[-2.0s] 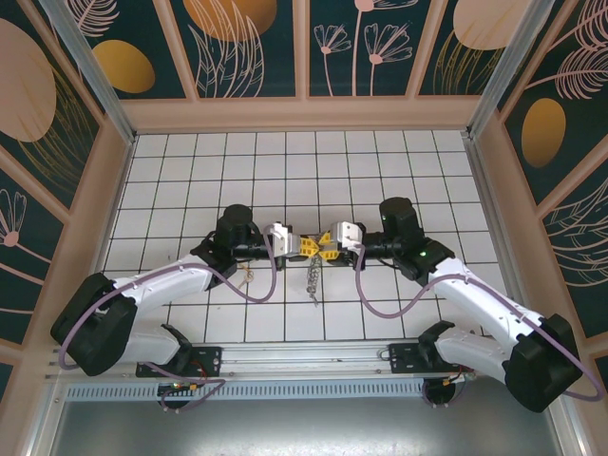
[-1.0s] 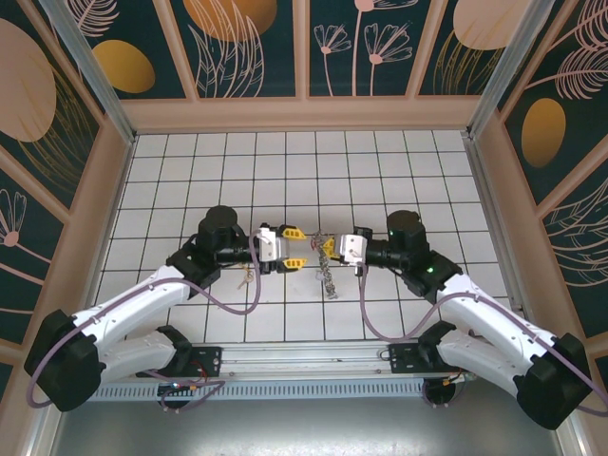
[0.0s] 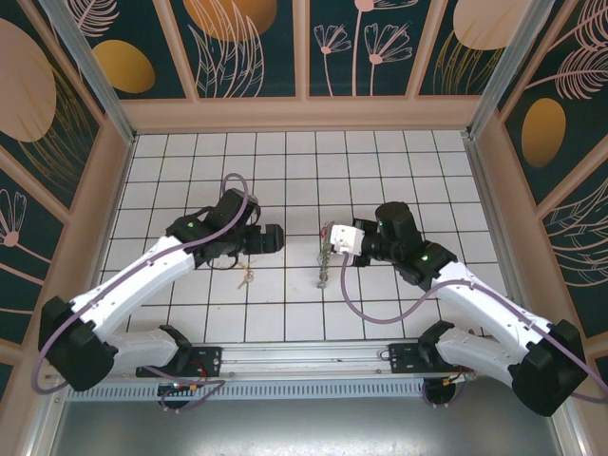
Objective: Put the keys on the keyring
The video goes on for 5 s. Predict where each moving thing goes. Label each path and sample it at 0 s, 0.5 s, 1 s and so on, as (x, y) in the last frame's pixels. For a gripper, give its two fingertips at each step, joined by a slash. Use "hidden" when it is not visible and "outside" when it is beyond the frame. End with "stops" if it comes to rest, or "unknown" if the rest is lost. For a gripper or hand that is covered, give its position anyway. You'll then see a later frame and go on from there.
key with yellow tag: (245, 275) (245, 275) (245, 275) (246, 275) (247, 275) (254, 273) (264, 271) (267, 270) stops
robot's left gripper: (244, 241)/(277, 238) (245, 269)/(263, 261) (240, 275)/(253, 270) (248, 275)/(258, 273) (252, 268)/(260, 267) (250, 269)/(263, 267) (264, 266)/(277, 262) (259, 258)/(271, 254) (265, 272)/(278, 271) (267, 267)/(279, 267) (270, 253)/(284, 259)

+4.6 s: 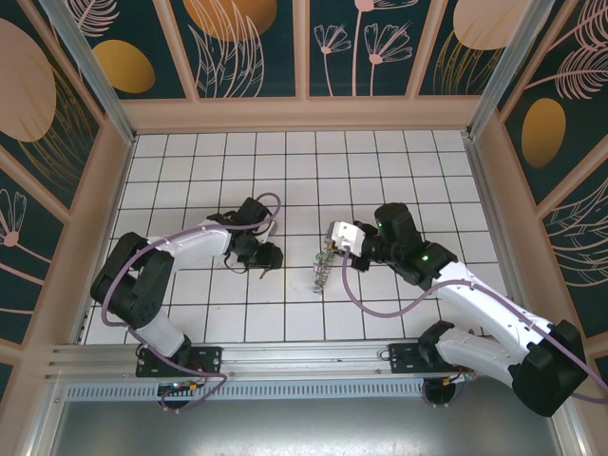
metal keyring holder with rings and keys: (325, 257) (327, 257) (330, 256) (332, 257) (333, 258) (328, 265) (324, 271) (322, 274) (317, 270) stops
key with yellow tag: (269, 266) (269, 266) (270, 266) (274, 265) (284, 264) (292, 243) (306, 235) (310, 239) (311, 244) (312, 248) (312, 251)
robot's left gripper: (266, 264)/(278, 265) (271, 257)/(282, 266) (271, 260)/(274, 268) (272, 265)/(274, 271) (276, 264)/(276, 265) (289, 239)/(289, 240) (306, 233)/(306, 233) (310, 238)/(310, 238) (312, 242)/(312, 243) (312, 250)/(312, 250) (313, 250)/(312, 251)
robot's right gripper: (331, 244)/(331, 244) (332, 244)/(332, 244) (336, 241)/(336, 241) (338, 241)/(338, 241) (341, 242)/(341, 242) (335, 250)/(335, 249) (328, 257)/(328, 257) (324, 258)/(324, 258) (321, 256)/(321, 256) stops

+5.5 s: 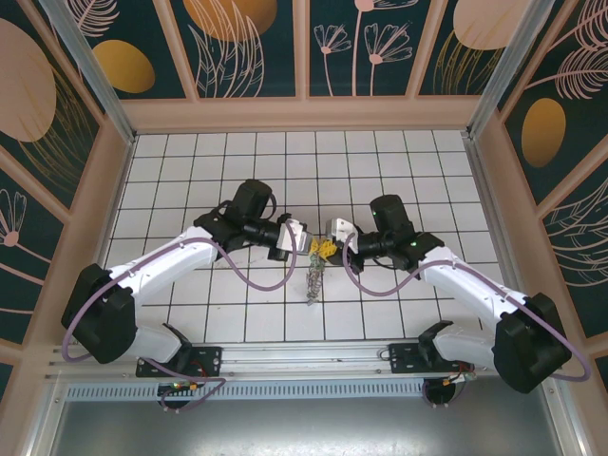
key with yellow tag: (315, 247) (315, 252) (314, 253) (313, 254) (313, 256) (309, 261) (308, 259) (304, 260) (297, 262) (290, 264) (287, 267)
robot's left gripper: (316, 247)/(316, 248) (316, 250)/(315, 251) (316, 255)/(315, 256) (313, 255)/(313, 256) (312, 256)/(312, 257) (307, 265)/(307, 265) (310, 259)/(310, 259) (313, 255)/(313, 256) (306, 247)/(306, 248) (293, 258)/(292, 259) (285, 260)/(285, 261)

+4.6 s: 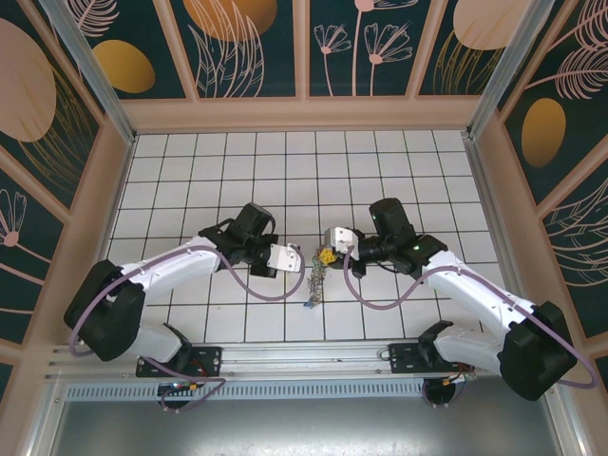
key with yellow tag: (288, 265) (281, 266) (257, 265) (269, 258) (274, 253) (279, 248) stops
robot's left gripper: (289, 262)/(289, 263) (278, 260)/(278, 260) (254, 266)/(254, 267) (269, 251)/(269, 251) (275, 239)/(282, 261) (295, 207)/(301, 242) (318, 248)/(316, 262) (321, 249)/(320, 259) (319, 254)/(317, 269) (321, 256)/(320, 267) (324, 259)/(324, 261)

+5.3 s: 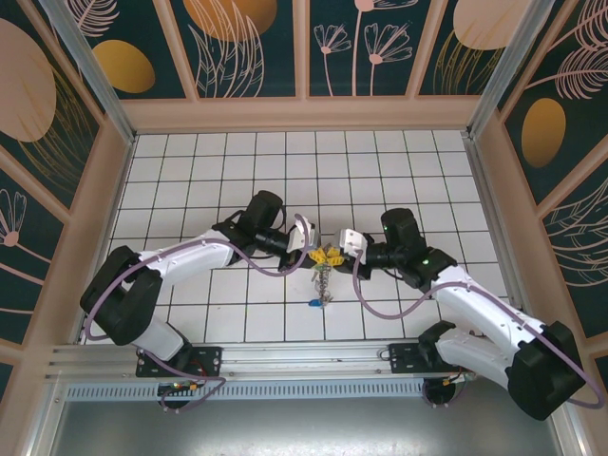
robot's left gripper: (324, 260)/(324, 261) (324, 258)/(323, 259) (324, 258)/(324, 259) (324, 257)/(324, 258) (324, 238)/(320, 272) (253, 187)/(285, 203) (253, 228)/(281, 235) (265, 230)/(281, 236) (271, 234)/(278, 249) (280, 226)/(280, 242) (279, 228)/(278, 243)

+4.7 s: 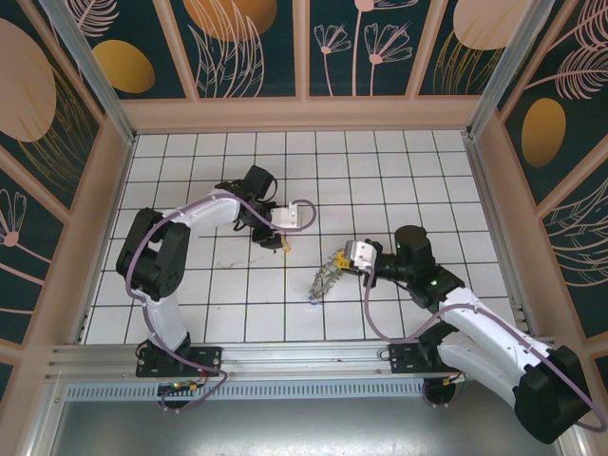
metal keyring holder with rings and keys: (329, 273) (331, 272) (333, 272) (333, 272) (333, 272) (328, 270) (322, 268) (319, 267) stops
key with yellow tag: (282, 245) (282, 245) (282, 245) (282, 245) (282, 231) (292, 226) (306, 230) (311, 235) (315, 240) stops
robot's left gripper: (282, 226)/(282, 243) (278, 230)/(277, 244) (280, 232)/(279, 243) (277, 236)/(276, 241) (277, 236)/(277, 236) (297, 222)/(297, 223) (306, 225)/(306, 226) (313, 238)/(313, 239) stops
robot's right gripper: (336, 259)/(336, 259) (338, 257)/(338, 256) (338, 256)/(338, 256) (339, 256)/(339, 256) (339, 256)/(339, 256) (337, 253)/(337, 253) (324, 252)/(324, 251) (321, 250)/(321, 249) stops

